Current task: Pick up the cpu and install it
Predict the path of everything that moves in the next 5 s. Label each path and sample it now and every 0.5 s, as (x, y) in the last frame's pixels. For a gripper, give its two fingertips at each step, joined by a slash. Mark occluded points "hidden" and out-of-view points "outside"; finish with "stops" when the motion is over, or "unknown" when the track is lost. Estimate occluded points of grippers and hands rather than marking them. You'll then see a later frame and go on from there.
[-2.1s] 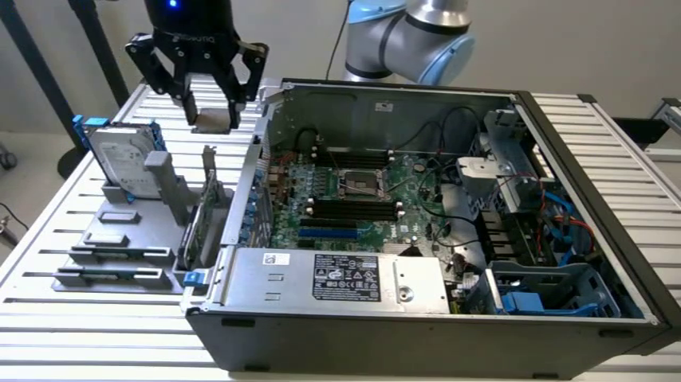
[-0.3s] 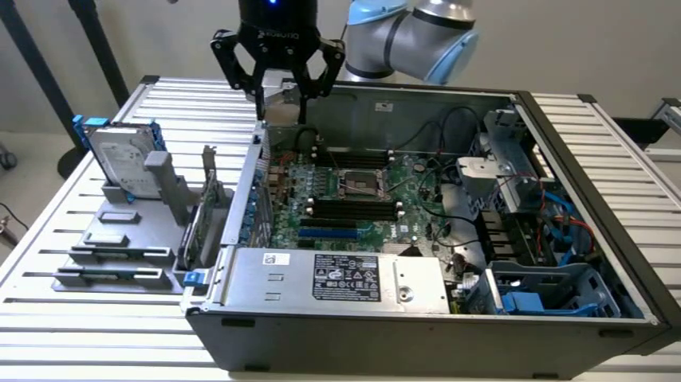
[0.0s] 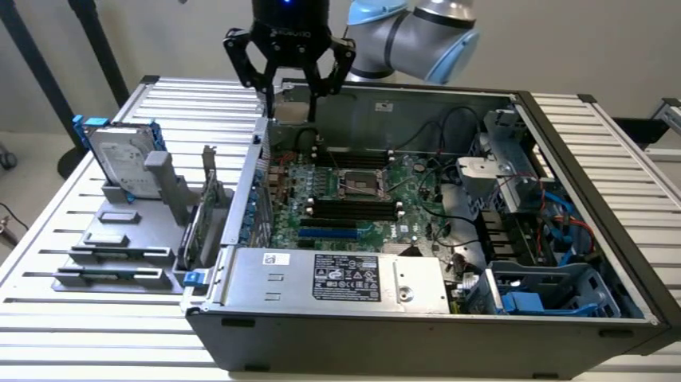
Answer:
square silver CPU: (291, 111) (305, 110) (321, 111) (336, 115) (351, 121) (364, 126) (365, 129) (366, 132) (365, 134) (365, 137) (365, 139)
gripper: (310, 118)/(275, 115) (323, 115)/(289, 113) (337, 116)/(305, 113) (353, 120)/(321, 118) (368, 125)/(337, 123) (379, 130)/(348, 128) (381, 135)/(351, 132) (380, 137)/(350, 134) (379, 138)/(350, 136) (378, 141)/(350, 139) (378, 145)/(350, 142)

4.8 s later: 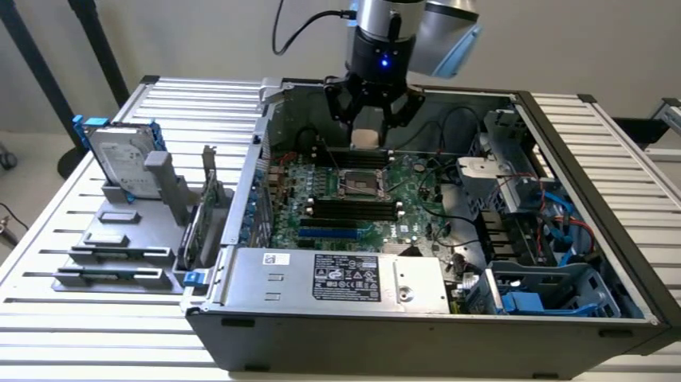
gripper: (378, 143)/(350, 141) (378, 146)/(350, 144) (378, 148)/(351, 146) (378, 148)/(351, 146) (378, 148)/(351, 146) (378, 148)/(350, 146) (378, 149)/(350, 145) (378, 151)/(351, 146) (378, 153)/(351, 146) stops

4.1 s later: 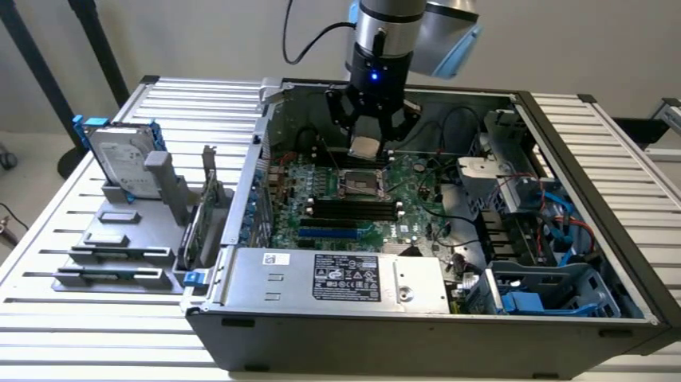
gripper: (378, 153)/(351, 146) (378, 156)/(352, 147) (377, 158)/(353, 148) (377, 160)/(354, 149) (377, 162)/(355, 150) (376, 164)/(356, 150) (376, 166)/(357, 151) (375, 168)/(358, 152) (374, 170)/(359, 153) stops

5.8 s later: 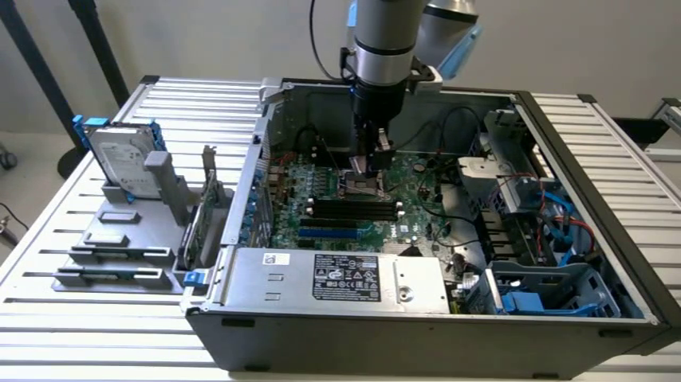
square silver CPU: (365, 163) (365, 165) (365, 166) (364, 168) (363, 170) (362, 172) (361, 174) stops
gripper: (370, 176)/(364, 157) (369, 177)/(365, 158) (368, 179)/(366, 160) (367, 180)/(367, 161) (363, 180)/(363, 161) (362, 182)/(362, 163) (360, 185)/(361, 166) stops

